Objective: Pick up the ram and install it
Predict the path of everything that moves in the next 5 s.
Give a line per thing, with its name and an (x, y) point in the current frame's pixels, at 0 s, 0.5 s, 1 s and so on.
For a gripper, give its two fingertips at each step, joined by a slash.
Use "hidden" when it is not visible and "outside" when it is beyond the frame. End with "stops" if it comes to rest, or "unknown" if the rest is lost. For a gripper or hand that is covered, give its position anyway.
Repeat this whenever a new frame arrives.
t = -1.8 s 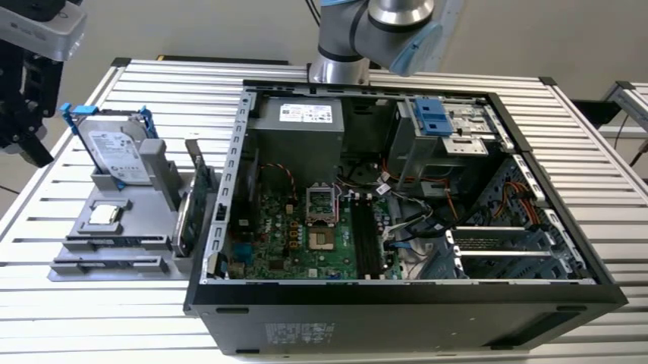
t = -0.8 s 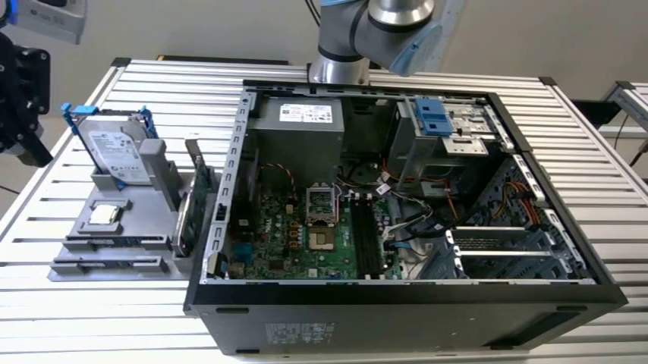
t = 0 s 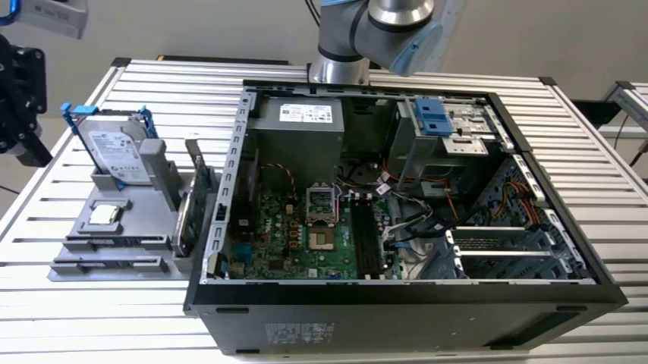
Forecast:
gripper: (40, 161)/(40, 161) (39, 161)/(39, 161) (39, 161)/(39, 161) (46, 144)/(25, 172) (54, 123)/(7, 186) (54, 123)/(7, 186) (56, 124)/(10, 188) (58, 126)/(13, 189) (60, 128)/(15, 191) (62, 131)/(17, 194) (63, 133)/(18, 196)

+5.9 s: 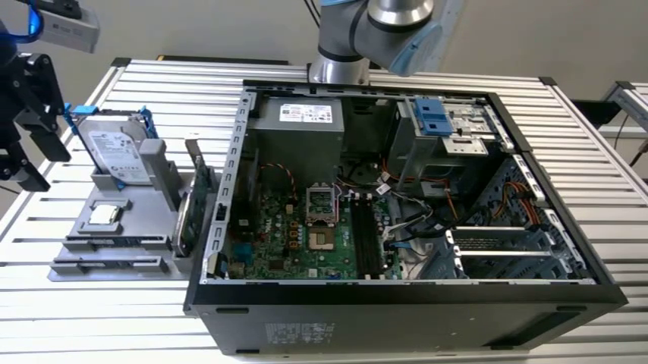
gripper: (65, 137)/(20, 198) (66, 139)/(22, 200) (67, 141)/(23, 201) (68, 142)/(24, 203) (69, 144)/(25, 204) (70, 146)/(26, 206) (70, 148)/(26, 207) (71, 150)/(27, 209) (73, 153)/(29, 212) (75, 156)/(31, 214) (76, 158)/(33, 217)

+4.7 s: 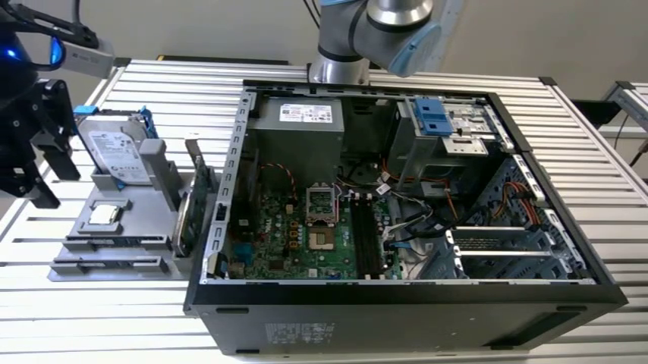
gripper: (75, 157)/(32, 215) (77, 159)/(34, 217) (78, 162)/(36, 220) (80, 164)/(38, 222) (81, 166)/(40, 223) (83, 168)/(42, 226) (84, 171)/(44, 228) (86, 173)/(46, 230) (87, 175)/(48, 232) (89, 175)/(51, 232) (91, 173)/(55, 230)

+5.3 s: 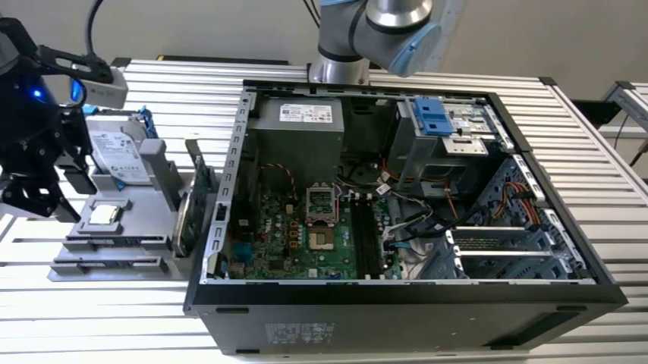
gripper: (91, 172)/(56, 231) (90, 173)/(57, 232) (89, 175)/(55, 234) (89, 177)/(57, 236) (89, 178)/(59, 237) (90, 180)/(60, 239) (90, 181)/(61, 241) (91, 183)/(62, 242) (92, 184)/(63, 243) (94, 187)/(65, 246) (95, 189)/(67, 248)

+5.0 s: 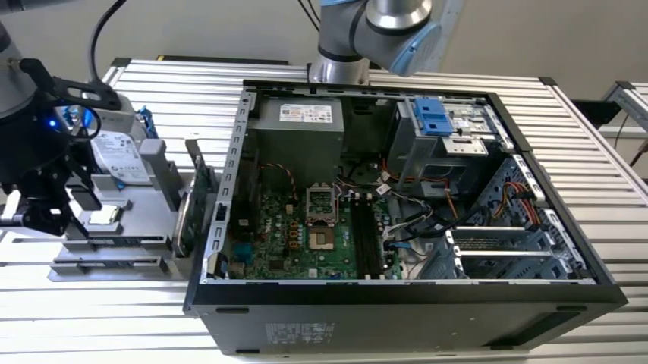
gripper: (95, 189)/(67, 248) (96, 191)/(69, 250) (97, 193)/(70, 251) (98, 195)/(71, 254) (98, 198)/(70, 257) (98, 200)/(71, 260) (99, 202)/(72, 261) (99, 204)/(73, 263) (100, 206)/(74, 265) stops

